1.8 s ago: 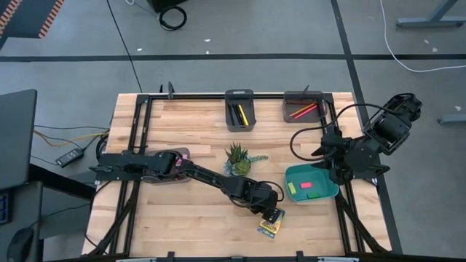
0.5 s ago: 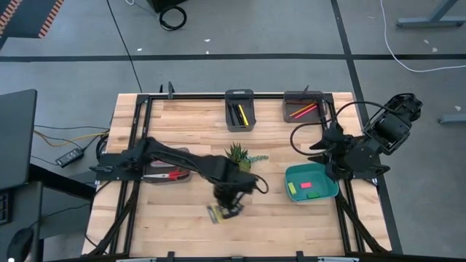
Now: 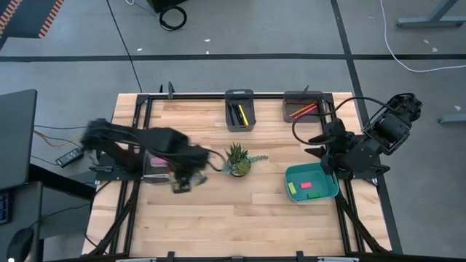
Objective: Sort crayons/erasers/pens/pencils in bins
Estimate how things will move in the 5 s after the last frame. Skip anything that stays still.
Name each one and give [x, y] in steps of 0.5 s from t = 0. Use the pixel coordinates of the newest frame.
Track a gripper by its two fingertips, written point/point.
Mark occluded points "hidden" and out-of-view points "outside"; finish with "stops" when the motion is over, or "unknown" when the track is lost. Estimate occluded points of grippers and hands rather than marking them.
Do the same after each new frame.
yellow crayon box: [189, 180] [171, 169] [175, 172] [175, 171] [173, 172] stops
robot's left gripper: [190, 175]/[190, 176] [163, 164]/[163, 166] [174, 165]/[173, 170] [181, 155]/[182, 166] [198, 160]/[199, 169] [187, 167]/[189, 175] [198, 160]/[201, 167] [207, 153]/[210, 158] [206, 158]/[209, 164] [206, 158]/[209, 163] [207, 154]/[210, 159]
robot's right gripper: [305, 151]/[309, 142] [303, 144]/[307, 137] [299, 142]/[304, 135] [293, 151]/[298, 144] [290, 150]/[296, 142] [286, 161]/[291, 153] [272, 182]/[274, 174] [280, 183]/[281, 175] [279, 179]/[280, 171] [277, 178]/[279, 171] [268, 168]/[270, 161]

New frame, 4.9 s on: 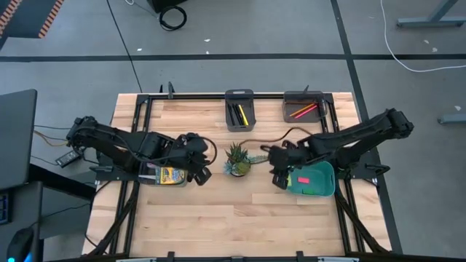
dark bin with pens: [240, 111] [240, 111] [240, 111] [239, 111] [238, 111] [233, 110] stops
robot's left gripper: [206, 157]/[209, 162] [216, 131]/[220, 133] [217, 98]/[223, 98] [221, 112]/[230, 112] [222, 110]/[227, 111] [220, 106]/[221, 106] [216, 104]/[216, 104] [216, 105]/[218, 105] [216, 99]/[222, 98] [217, 91]/[221, 92] [209, 84]/[213, 85]
robot's right gripper: [270, 174]/[272, 166] [267, 141]/[271, 136] [260, 109]/[264, 108] [269, 106]/[273, 105] [272, 108]/[276, 107] [272, 109]/[276, 107] [272, 109]/[276, 106] [272, 109]/[276, 107] [271, 114]/[274, 110] [244, 134]/[245, 128] [235, 145]/[236, 139]

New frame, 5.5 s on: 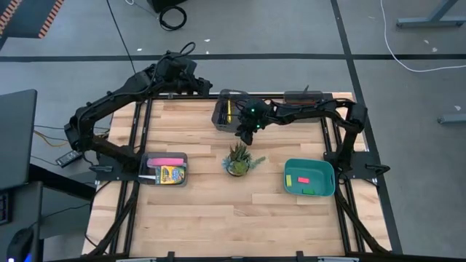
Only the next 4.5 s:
robot's left gripper: [208, 84]/[212, 85] [208, 84]/[212, 85] [207, 84]/[210, 86] [182, 108]/[182, 108] [164, 125]/[164, 125] [175, 138]/[175, 138] [182, 144]/[182, 144] stops
robot's right gripper: [235, 133]/[237, 128] [239, 127]/[242, 123] [248, 124]/[250, 120] [280, 122]/[280, 122] [295, 127]/[295, 127] [291, 140]/[291, 140] [289, 138]/[289, 138] [287, 145]/[287, 145] stops

